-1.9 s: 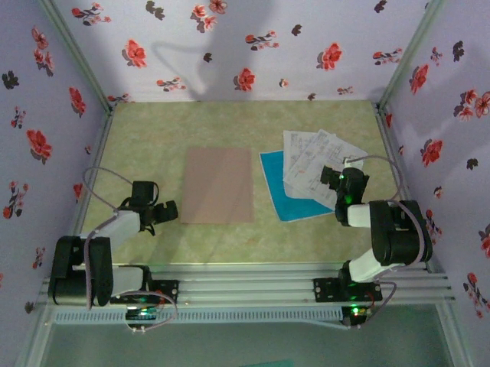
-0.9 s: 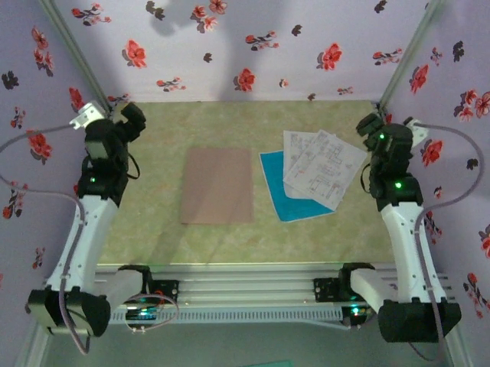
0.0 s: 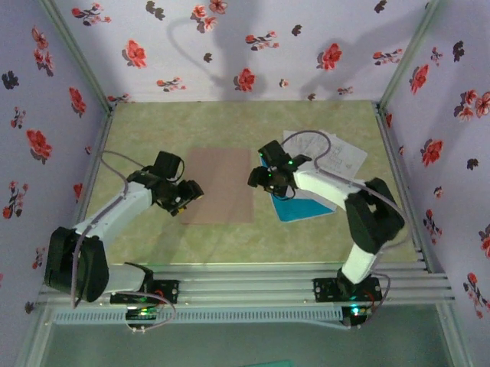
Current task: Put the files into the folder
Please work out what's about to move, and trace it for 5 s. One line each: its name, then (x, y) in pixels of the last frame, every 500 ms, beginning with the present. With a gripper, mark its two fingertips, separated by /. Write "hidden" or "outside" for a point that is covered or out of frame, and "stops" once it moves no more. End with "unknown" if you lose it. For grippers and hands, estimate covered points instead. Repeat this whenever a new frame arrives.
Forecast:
pink folder: (217, 185) (217, 185) (217, 185) (217, 185) (218, 184) (219, 182) (219, 181) (219, 180) (220, 178) stops
robot's left gripper: (185, 207)/(199, 196) (190, 216)/(202, 203) (191, 216)/(203, 203) (191, 217)/(203, 203) (197, 231)/(205, 215) (203, 221)/(208, 208) (206, 218)/(208, 207) (206, 216)/(208, 208) (209, 207)/(209, 207) stops
robot's right gripper: (254, 183)/(271, 190) (236, 180)/(252, 187) (235, 182)/(251, 189) (235, 184)/(251, 190) (235, 184)/(251, 190) (236, 185)/(251, 191) (236, 184)/(252, 191) (235, 184)/(251, 191) (235, 182)/(250, 190) (237, 180)/(248, 189) (242, 181)/(246, 184)

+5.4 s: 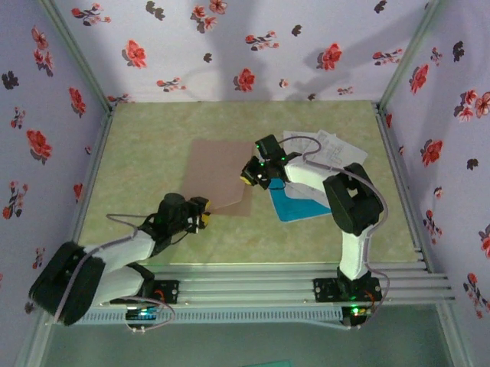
pink folder: (219, 175) (219, 173) (220, 170) (220, 168) (220, 167) (219, 168) (213, 171) (205, 172) (198, 174) (194, 178) (198, 183)
robot's left gripper: (209, 213)/(210, 203) (191, 216)/(198, 200) (212, 187)/(231, 192) (221, 186)/(237, 198) (229, 187)/(229, 188) (219, 184)/(219, 184) (204, 183)/(204, 183) (162, 181)/(172, 180) (115, 204)/(137, 191) (106, 171)/(120, 153) (172, 180)/(185, 169)
robot's right gripper: (243, 178)/(243, 178) (242, 176)/(242, 176) (239, 165)/(239, 165) (239, 165)/(239, 165) (238, 165)/(238, 165) (246, 140)/(260, 158) (236, 172)/(246, 181) (237, 178)/(246, 186) (238, 179)/(248, 186) (242, 178)/(252, 185) (241, 173)/(256, 182)

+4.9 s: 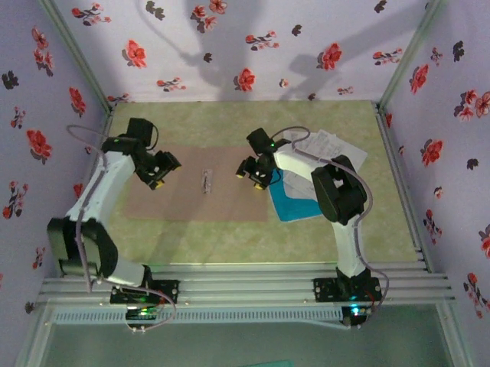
pink folder: (198, 183) (199, 183) (202, 183) (207, 183) (214, 183) (214, 183) (221, 183) (227, 182) stops
white printed sheet: (326, 167) (326, 167) (326, 167) (325, 167) (322, 167) (322, 167) (313, 167) (301, 169) stops
white printed sheet: (312, 164) (312, 164) (311, 164) (309, 163) (308, 162) (308, 162) (298, 163) (286, 165) stops
blue sheet with white border: (296, 183) (296, 183) (296, 182) (294, 179) (292, 178) (292, 178) (283, 178) (272, 179) stops
robot's left gripper: (163, 181)/(176, 169) (212, 179)/(224, 175) (230, 193)/(239, 192) (244, 191)/(252, 190) (225, 168)/(240, 163) (211, 178)/(223, 172) (227, 183)/(237, 177) (229, 180)/(240, 174) (255, 154)/(266, 150) (262, 161)/(274, 159) (262, 168)/(274, 167)
robot's right gripper: (242, 177)/(255, 185) (284, 165)/(297, 178) (302, 196)/(315, 209) (295, 194)/(308, 205) (304, 177)/(317, 190) (311, 173)/(323, 185) (299, 175)/(312, 187) (286, 178)/(299, 189) (300, 171)/(312, 183) (301, 180)/(310, 188) (301, 180)/(310, 188)

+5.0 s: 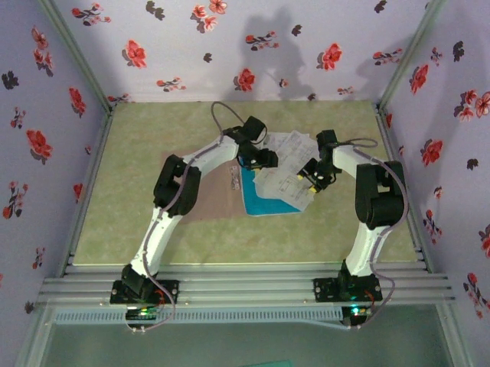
white printed sheet: (298, 170) (298, 170) (284, 166) (243, 178) (224, 183) (226, 182) (225, 181) (226, 182) (227, 181) (231, 179) (232, 167)
robot's left gripper: (262, 168)/(275, 167) (270, 171)/(273, 171) (260, 167)/(260, 167) (220, 183)/(220, 183) (202, 195)/(202, 195) (202, 195)/(202, 195) (203, 196)/(203, 196) (203, 196)/(203, 196) (203, 196)/(203, 196) (195, 198)/(203, 191) (170, 202)/(183, 189)
robot's right gripper: (301, 180)/(310, 188) (301, 180)/(310, 188) (302, 165)/(315, 177) (280, 165)/(295, 175) (252, 173)/(266, 181) (241, 177)/(253, 184) (237, 173)/(246, 180) (235, 184)/(243, 189) (240, 191)/(243, 192) (249, 187)/(249, 187) (249, 177)/(249, 177)

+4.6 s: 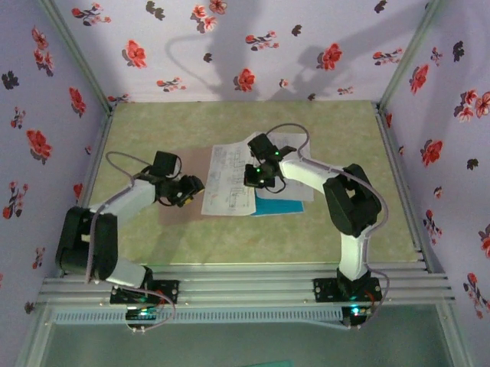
white printed sheet: (232, 177) (232, 165) (233, 154) (226, 148) (221, 153) (218, 157) (214, 159) (209, 166) (203, 169) (196, 173) (192, 178)
robot's left gripper: (192, 197)/(201, 189) (166, 205)/(179, 190) (158, 222)/(168, 202) stops
robot's right gripper: (249, 185)/(249, 185) (249, 176)/(249, 176) (244, 162)/(244, 162) (235, 156)/(235, 156) (231, 161)/(231, 161) (227, 163)/(227, 163) (223, 165)/(223, 165) (221, 170)/(221, 170) (219, 174)/(219, 174) (210, 180)/(210, 180) (207, 186)/(207, 186)

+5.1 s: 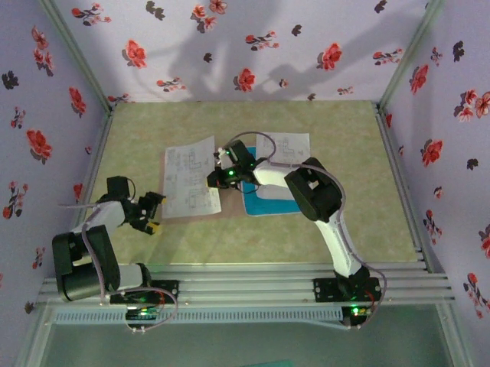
robot's left gripper: (158, 224)/(165, 204) (158, 224)/(165, 204) (158, 224)/(165, 204) (158, 224)/(165, 204) (158, 224)/(165, 204) (158, 224)/(165, 204) (158, 224)/(165, 204) (158, 224)/(165, 204) (158, 224)/(165, 204) (155, 225)/(163, 204) (169, 206)/(180, 192)
robot's right gripper: (207, 186)/(207, 186) (203, 187)/(203, 187) (205, 189)/(205, 189) (204, 188)/(204, 188) (205, 189)/(205, 189) (207, 188)/(207, 188) (209, 183)/(215, 185) (214, 184)/(214, 184) (214, 187)/(214, 187) (214, 180)/(225, 183) (228, 170)/(242, 178)

